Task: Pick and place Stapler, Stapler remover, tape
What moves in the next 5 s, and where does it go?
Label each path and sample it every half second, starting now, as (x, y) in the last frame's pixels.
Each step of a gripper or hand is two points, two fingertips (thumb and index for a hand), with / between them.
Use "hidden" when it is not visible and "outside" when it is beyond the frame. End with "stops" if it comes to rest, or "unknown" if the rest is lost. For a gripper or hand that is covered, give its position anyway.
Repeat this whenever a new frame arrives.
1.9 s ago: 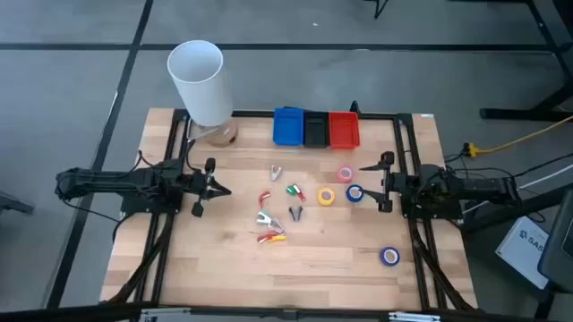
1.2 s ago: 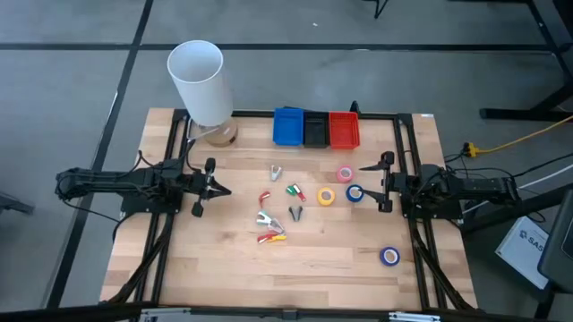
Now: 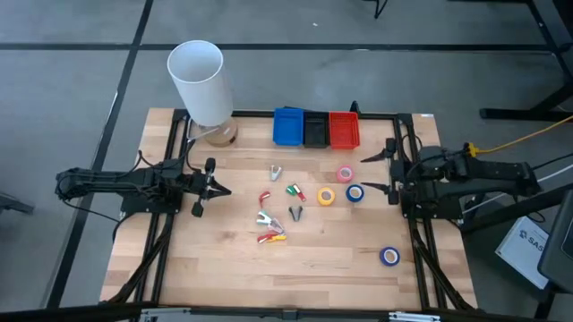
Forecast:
right gripper: (360, 161)/(360, 183) (339, 156)/(340, 178) (328, 153)/(328, 176) (321, 165)/(330, 186) (315, 177)/(333, 197) (323, 185)/(340, 204) (322, 184)/(337, 202) (322, 186)/(334, 202) (322, 187)/(332, 202) (320, 183)/(327, 196) (306, 156)/(312, 170)

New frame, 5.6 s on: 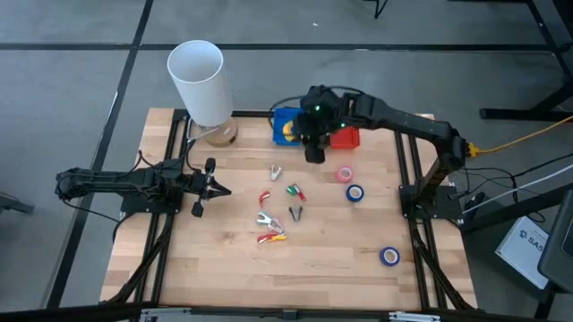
yellow tape roll: (292, 131) (307, 107) (323, 104) (336, 116) (341, 124) (341, 128) (340, 133) (342, 134) hidden hidden hidden
right gripper: (290, 123)/(294, 139) (306, 100)/(309, 116) (324, 97)/(322, 112) (338, 109)/(334, 123) (344, 117)/(338, 131) (343, 121)/(338, 135) (343, 125)/(338, 138) (344, 126)/(340, 141) (345, 125)/(341, 140) stops
hand on the left: outside outside (359, 309)/(353, 301) (372, 310)/(366, 292) (379, 309)/(374, 287) (380, 307)/(375, 286) (380, 305)/(376, 286) (376, 309)/(372, 290) (374, 311)/(370, 292) (376, 309)/(371, 289) (378, 306)/(373, 287)

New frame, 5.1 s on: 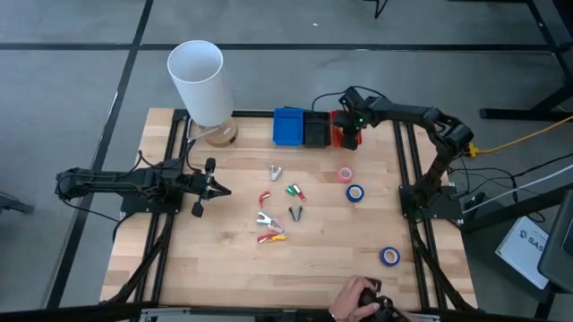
right gripper: (346, 121)/(342, 135) (346, 118)/(341, 135) (349, 109)/(342, 126) (343, 128)/(340, 147) (335, 155)/(338, 176) (337, 185)/(345, 207) (353, 213)/(366, 234) (373, 236)/(389, 254) (384, 248)/(402, 263) (384, 249)/(399, 263) (383, 250)/(397, 262)

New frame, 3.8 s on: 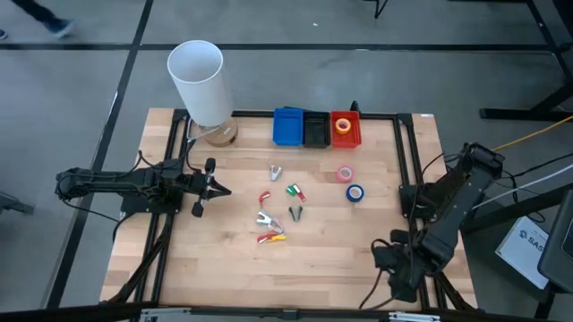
purple-blue tape roll: hidden hidden hidden hidden hidden hidden (352, 186) (336, 155) (338, 131) (342, 121) (344, 122)
right gripper: (384, 248)/(403, 263) (384, 249)/(400, 263) (383, 250)/(398, 262) (381, 248)/(393, 260) (368, 235)/(379, 248) (356, 214)/(364, 228) (350, 178)/(354, 194) (336, 147)/(336, 163) (340, 123)/(337, 139) (346, 114)/(339, 128) (347, 115)/(340, 129)
hand on the left: outside outside outside outside outside outside outside outside (365, 320)/(377, 319) (361, 284)/(368, 282) (362, 270)/(370, 270)

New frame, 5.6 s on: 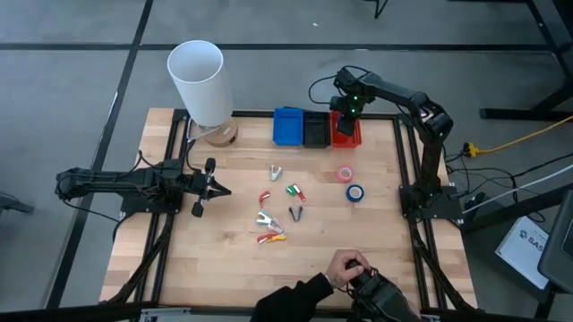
pink tape roll: (345, 174) (345, 174) (345, 174) hidden hidden hidden hidden hidden hidden hidden (340, 140)
right gripper: (347, 115)/(340, 129) (350, 112)/(338, 130) (347, 109)/(338, 130) (343, 130)/(338, 152) (341, 149)/(339, 172) (344, 161)/(344, 183) (344, 163)/(345, 184) (343, 164)/(344, 180) (339, 156)/(339, 171) (335, 141)/(334, 156) (342, 132)/(339, 147)
hand on the left: (363, 268)/(370, 268) (364, 271)/(371, 270) (367, 308)/(372, 301) outside outside outside outside outside outside outside outside

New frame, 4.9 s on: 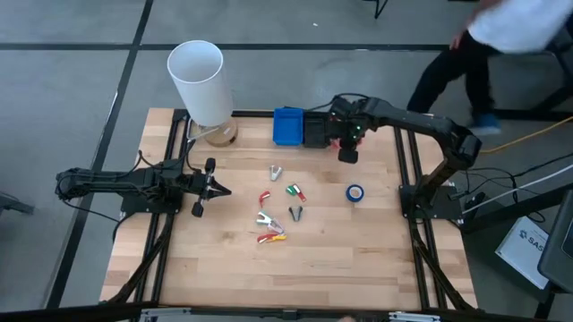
right gripper: (340, 133)/(338, 148) (347, 126)/(343, 140) (346, 130)/(342, 144) (346, 131)/(342, 145) (348, 129)/(342, 145) (349, 128)/(342, 145) (355, 124)/(348, 143) (356, 131)/(351, 151) (346, 152)/(343, 174) (343, 188)/(344, 212) (344, 189)/(348, 212)
hand on the left: outside (365, 320)/(377, 317) (367, 320)/(376, 311) (370, 318)/(373, 307) (371, 317)/(375, 306) (373, 315)/(377, 305) outside outside outside outside outside

